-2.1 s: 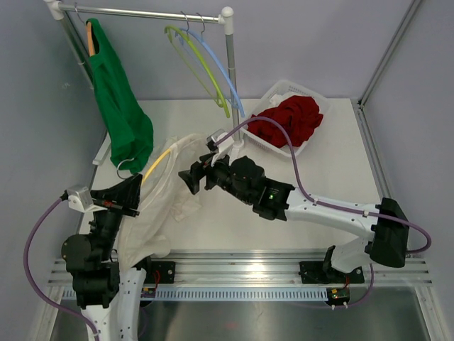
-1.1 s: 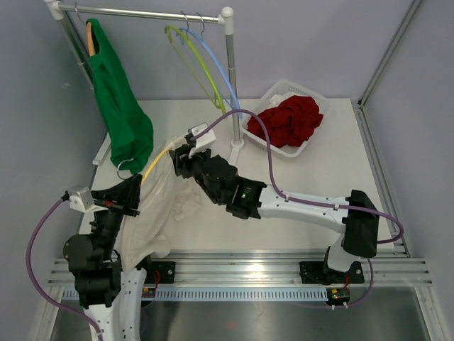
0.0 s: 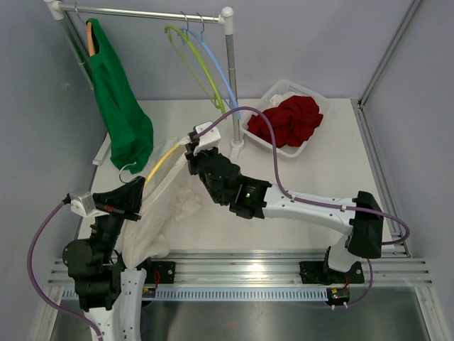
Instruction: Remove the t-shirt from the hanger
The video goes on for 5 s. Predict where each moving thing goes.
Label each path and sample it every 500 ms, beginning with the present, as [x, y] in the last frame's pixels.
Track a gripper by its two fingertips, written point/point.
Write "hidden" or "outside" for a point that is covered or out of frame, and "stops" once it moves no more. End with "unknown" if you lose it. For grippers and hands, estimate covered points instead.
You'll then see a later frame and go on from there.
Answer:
white t-shirt: [160, 200] [176, 192] [180, 196] [170, 205] [166, 213] [166, 218] [166, 224] [166, 229] [166, 229] [173, 231] [192, 218]
yellow hanger: [158, 193] [170, 190] [170, 192] [166, 191] [165, 191] [165, 190] [164, 189] [159, 186] [146, 179] [132, 170] [131, 174]
robot's left gripper: [142, 176]/[142, 176] [150, 180]/[150, 180] [152, 187]/[152, 187] [145, 186]/[145, 186] [143, 184]/[143, 184] [145, 181]/[145, 181] [139, 175]/[139, 175] [135, 173]/[135, 173] [120, 167]/[120, 167] [92, 168]/[93, 168] [99, 169]/[99, 169]
robot's right gripper: [189, 142]/[189, 142] [226, 126]/[226, 126] [232, 136]/[232, 136] [213, 176]/[213, 176] [188, 227]/[191, 197] [175, 231]/[175, 218] [157, 246]/[157, 246] [145, 248]/[145, 248] [152, 249]/[152, 249] [195, 243]/[195, 243] [218, 207]/[218, 207]

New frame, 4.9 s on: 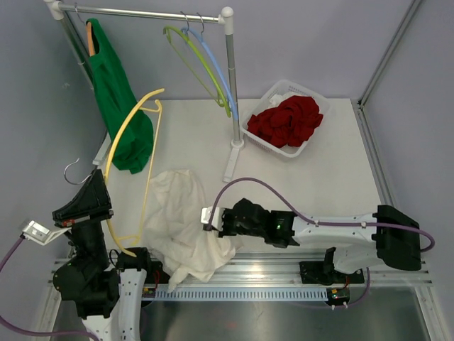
white t-shirt: [183, 227] [222, 191] [260, 149] [288, 91] [287, 75] [291, 99] [294, 111] stops
yellow hanger: [131, 172] [133, 179] [135, 185] [136, 188] stops
robot's left gripper: [96, 169]/[96, 169] [106, 171]/[106, 171] [108, 171]/[108, 171] [110, 173]/[110, 173] [113, 173]/[114, 173] stops
robot's right gripper: [212, 219]/[212, 219] [258, 150]/[258, 150] [297, 77]/[297, 77] outside outside [313, 66]/[313, 66] [306, 115]/[306, 115] [305, 118]/[306, 119] [301, 113]/[309, 120] [298, 106]/[318, 120] [297, 116]/[319, 128]

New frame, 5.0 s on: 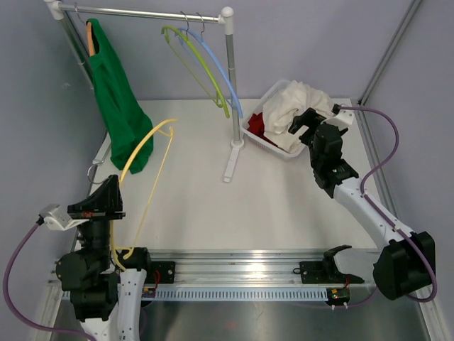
yellow hanger: [137, 190] [124, 162] [114, 125] [119, 99] [145, 80] [159, 74] [159, 60] [166, 58] [172, 63] [176, 63] [180, 63]
light blue hanger: [212, 69] [212, 69] [212, 69] [212, 69] [212, 69] [212, 69] [212, 69] [209, 71] [199, 70] [200, 66] [201, 64]
robot's left gripper: [113, 174]/[113, 174] [100, 134]/[100, 134] [93, 90]/[93, 90] [101, 56]/[101, 56] [133, 46]/[133, 46] [151, 39]/[152, 39] [150, 19]/[150, 19] [164, 22]/[165, 22] [175, 30]/[176, 30] [175, 31]/[180, 31] [164, 37]/[188, 38]
robot's right gripper: [297, 117]/[318, 128] [298, 125]/[320, 134] [300, 132]/[323, 141] [303, 130]/[325, 140] [303, 130]/[325, 139] [302, 131]/[325, 140] stops

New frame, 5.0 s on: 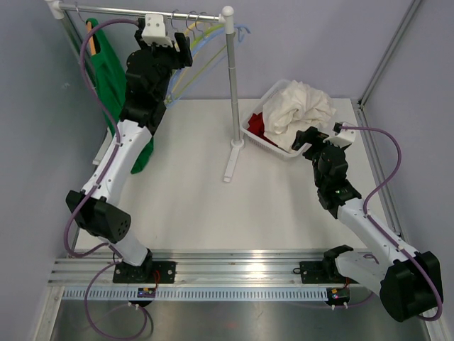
orange hanger: [99, 60] [99, 60] [99, 60] [99, 60] [99, 60] [99, 60] hidden [96, 57] [97, 54] [98, 50] [99, 68]
robot's left gripper: [164, 37]/[188, 38] [144, 47]/[177, 47] [89, 51]/[123, 39] [59, 51]/[87, 36] [57, 40]/[83, 29] [74, 39]/[92, 31] [80, 39]/[90, 35] [86, 37]/[88, 36] [91, 33]/[93, 32] [89, 29]/[91, 28] [91, 51]/[93, 50]

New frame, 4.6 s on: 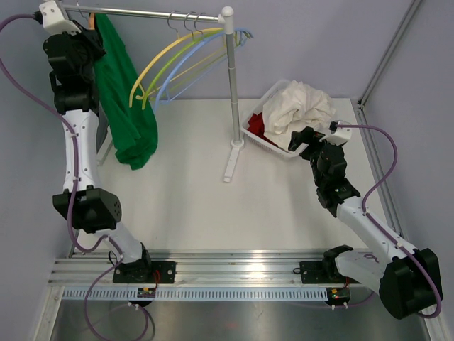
green t-shirt: [126, 101] [125, 111] [127, 130] [133, 161] [142, 183] [150, 193] [157, 201] [162, 203] stops
orange hanger: [99, 50] [99, 71] [100, 101] [105, 142] [126, 171] [145, 187] [160, 198] [165, 200] stops
robot's left gripper: [90, 32]/[92, 31] [92, 55]/[94, 54] [89, 87]/[91, 86] [98, 127]/[99, 125] [123, 165]/[124, 164] [143, 185]/[145, 185] [160, 191]/[161, 192] [164, 193]/[166, 193] stops
robot's right gripper: [294, 132]/[317, 139] [292, 134]/[315, 140] [288, 136]/[311, 141] [287, 136]/[310, 140] [282, 137]/[304, 139] [272, 143]/[293, 142] [264, 157]/[281, 151] [258, 165]/[272, 154] [244, 180]/[255, 164] [208, 186]/[222, 173] [185, 190]/[203, 180]

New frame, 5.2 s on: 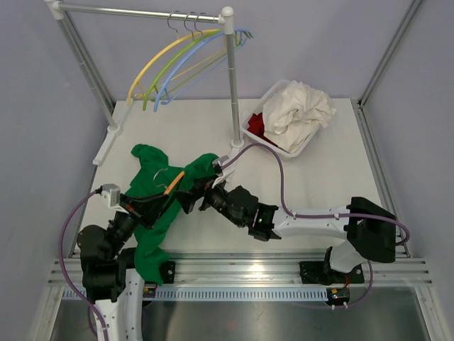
green t-shirt: [162, 203] [163, 203] [164, 203] [171, 204] [177, 204] [179, 203] [180, 202] [181, 199] [181, 198] [181, 199] [197, 198]
orange hanger: [166, 200] [168, 199] [171, 199] [176, 199] [179, 201] [179, 200] [178, 198] [178, 197] [177, 198] [177, 199] [212, 196]
robot's left gripper: [165, 193]/[167, 194] [166, 193]/[168, 194] [168, 195]/[170, 196] [175, 202]/[176, 204] [176, 203]/[177, 205] [172, 201]/[174, 202] [171, 200]/[173, 201] [171, 199]/[172, 200] [172, 200]/[173, 201] [174, 201]/[175, 202] [173, 204]/[173, 204]
robot's right gripper: [175, 191]/[195, 179] [189, 174]/[189, 174] [204, 164]/[204, 164] [232, 159]/[232, 159] [233, 159]/[233, 159] [233, 158]/[233, 158] [228, 145]/[228, 145] [225, 133]/[225, 133] [226, 139]/[226, 139] [223, 141]/[223, 141] [241, 140]/[250, 138]

